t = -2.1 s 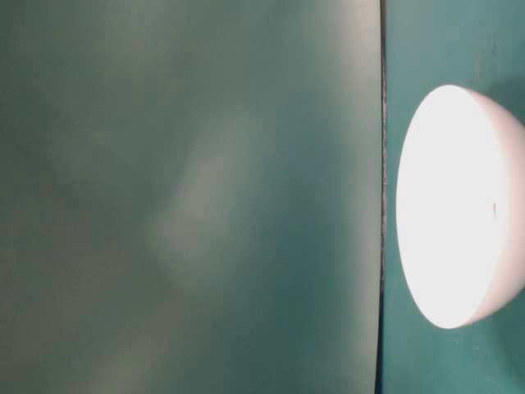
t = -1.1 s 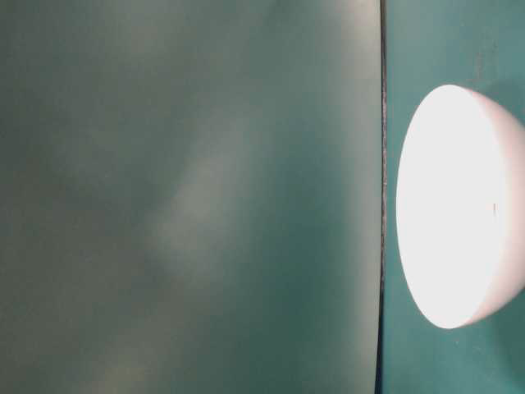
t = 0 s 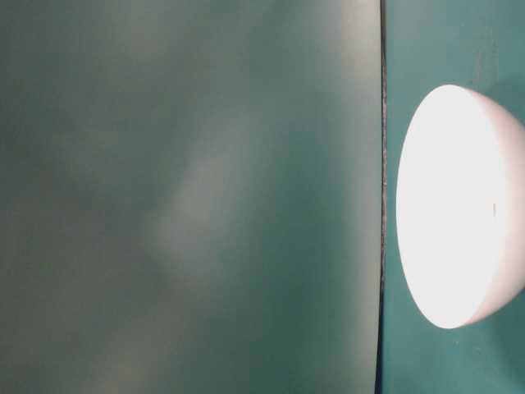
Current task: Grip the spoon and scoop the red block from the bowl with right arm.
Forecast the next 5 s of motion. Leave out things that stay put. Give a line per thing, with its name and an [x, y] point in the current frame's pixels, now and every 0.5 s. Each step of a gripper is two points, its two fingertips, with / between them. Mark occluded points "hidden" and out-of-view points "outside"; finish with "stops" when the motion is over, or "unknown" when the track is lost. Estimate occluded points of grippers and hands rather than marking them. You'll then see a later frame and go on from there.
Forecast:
red plastic spoon: hidden [510, 15] [456, 13] [373, 56] [349, 123] [398, 160] [421, 130] [446, 131] [455, 148] [446, 200] [449, 205]
small red block: [503, 213] [503, 213] [503, 213] [503, 213] [503, 213] [503, 213] [503, 213] [503, 213] hidden [491, 282] [492, 280]
robot's right gripper: outside outside outside outside [301, 35]/[330, 37] [373, 109]/[386, 97] [399, 82]/[398, 67] [429, 100]/[422, 83] [448, 118]/[438, 100] [431, 171]/[426, 147] [434, 175]/[431, 149]

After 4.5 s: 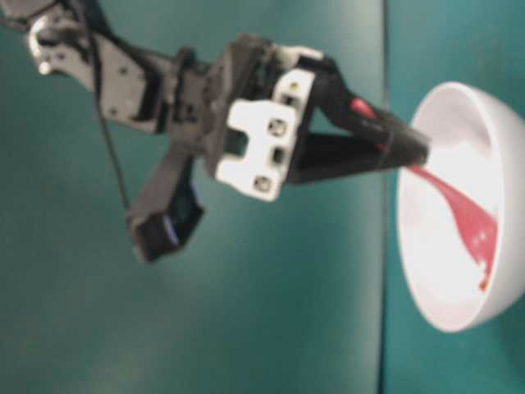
red plastic spoon: [446, 200] [449, 205] [412, 236] [410, 254] [394, 182] [369, 102] hidden hidden hidden hidden hidden
small red block: [491, 282] [492, 280] [444, 309] [473, 165] hidden hidden hidden hidden hidden hidden hidden
robot's right gripper: [431, 171]/[425, 147] [434, 175]/[432, 149] [392, 203]/[396, 176] [368, 219]/[375, 198] [324, 178]/[336, 160] outside outside outside outside outside outside

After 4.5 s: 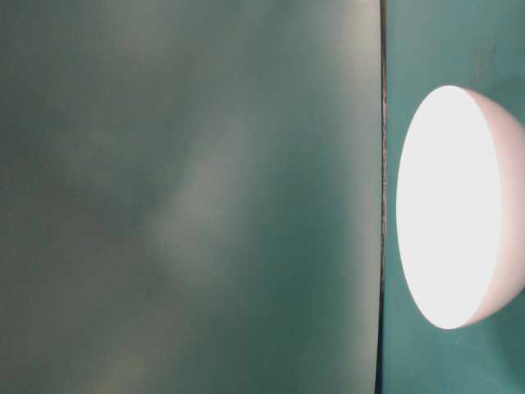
red plastic spoon: hidden hidden hidden hidden hidden hidden hidden hidden [287, 91] [271, 186] [364, 173]
robot's right gripper: outside outside outside outside outside outside outside outside outside [200, 115]/[253, 110] [311, 101]/[343, 91]

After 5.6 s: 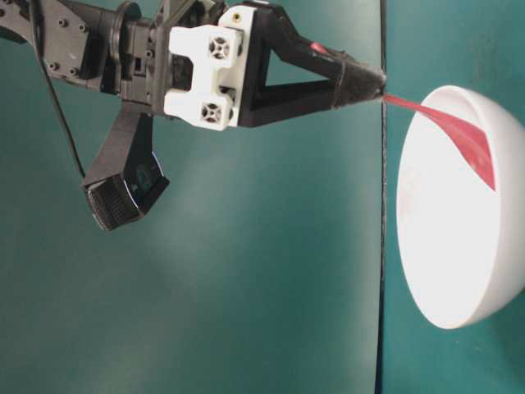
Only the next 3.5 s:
red plastic spoon: [438, 125] [453, 135] [451, 198] [448, 207] [447, 202] [395, 187] [290, 157] [233, 141]
small red block: hidden hidden [478, 274] [467, 279] [464, 269] [412, 249] [298, 218] [236, 201]
robot's right gripper: [384, 105]/[380, 90] [424, 122]/[411, 107] [416, 187]/[407, 165] [429, 180]/[419, 158] [421, 177]/[415, 152] [411, 164]/[411, 140] [288, 114]/[313, 101] [155, 48]/[198, 48]

